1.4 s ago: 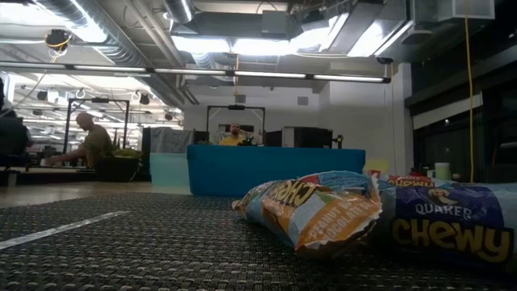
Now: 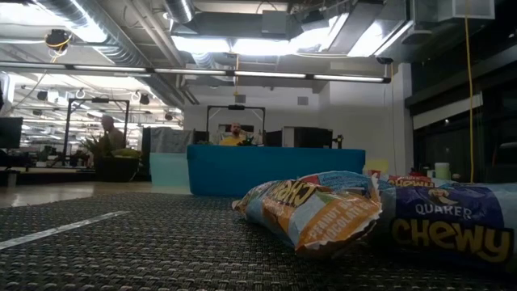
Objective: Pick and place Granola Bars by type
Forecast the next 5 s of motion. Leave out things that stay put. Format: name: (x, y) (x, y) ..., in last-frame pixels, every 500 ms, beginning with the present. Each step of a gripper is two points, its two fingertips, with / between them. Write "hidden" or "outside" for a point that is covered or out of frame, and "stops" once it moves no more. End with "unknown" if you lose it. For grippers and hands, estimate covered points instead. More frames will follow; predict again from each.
orange and blue granola bar: hidden hidden hidden (333, 39) (324, 65) (317, 96) (311, 122) hidden hidden hidden hidden
robot's right gripper: outside outside outside (328, 20)/(329, 22) (317, 50)/(319, 52) (308, 85)/(309, 86) (303, 110)/(303, 111) (300, 133)/(301, 134) (301, 148)/(302, 149) (302, 158)/(303, 159) (301, 158)/(303, 160)

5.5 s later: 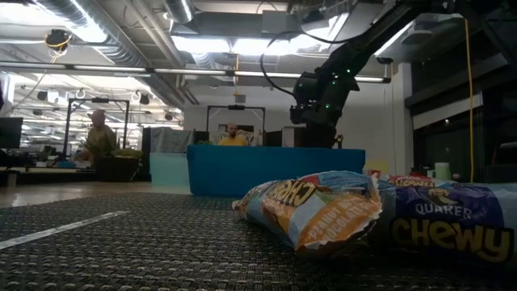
orange and blue granola bar: (307, 215) (307, 215) (307, 215) (307, 215) (307, 215) (307, 215) (307, 215) (307, 219) (307, 223) (310, 222) (296, 140)
robot's left gripper: outside outside outside outside (275, 79)/(265, 68) (272, 129)/(246, 120) (277, 164)/(236, 165) (291, 194)/(248, 198) (284, 205)/(244, 206) (267, 209)/(245, 209) (248, 150)/(240, 146)
robot's right gripper: (304, 159)/(307, 161) (310, 136)/(310, 139) (327, 58)/(327, 61) (367, 10)/(366, 13) outside/(387, 2) outside stops

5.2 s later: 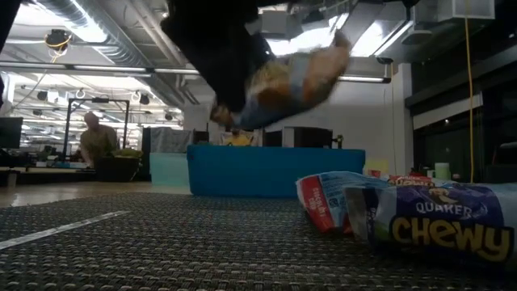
orange and blue granola bar: (284, 86) (271, 39) (254, 5) hidden hidden hidden hidden hidden hidden hidden hidden
robot's left gripper: (242, 114)/(236, 109) (239, 62)/(236, 58) (244, 10)/(244, 6) outside outside outside outside outside outside outside outside
robot's right gripper: outside (395, 2)/(392, 6) outside outside/(371, 6) outside outside outside outside outside outside outside

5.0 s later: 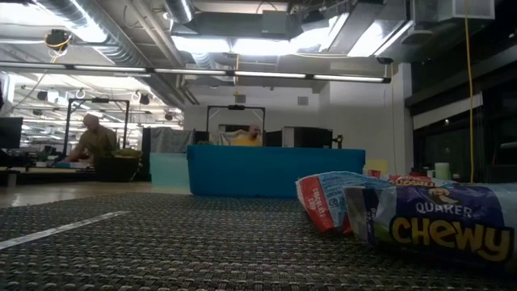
orange and blue granola bar: hidden hidden hidden hidden hidden hidden hidden hidden (299, 53) (290, 107) (289, 133)
robot's right gripper: outside outside outside outside outside outside outside outside (309, 53)/(309, 54) (300, 103)/(299, 104) (299, 132)/(299, 132)

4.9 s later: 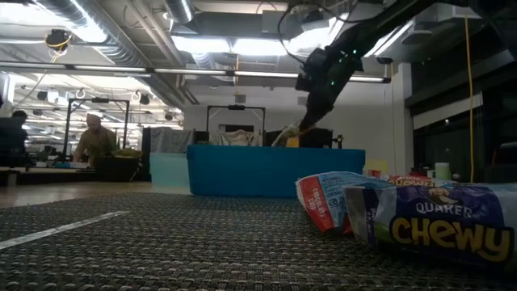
robot's right gripper: (300, 127)/(300, 127) (299, 149)/(299, 149) (298, 151)/(297, 151) (298, 151)/(298, 151) (302, 153)/(303, 153) (289, 123)/(290, 128) (286, 68)/(284, 75) (338, 3)/(336, 12) outside outside outside

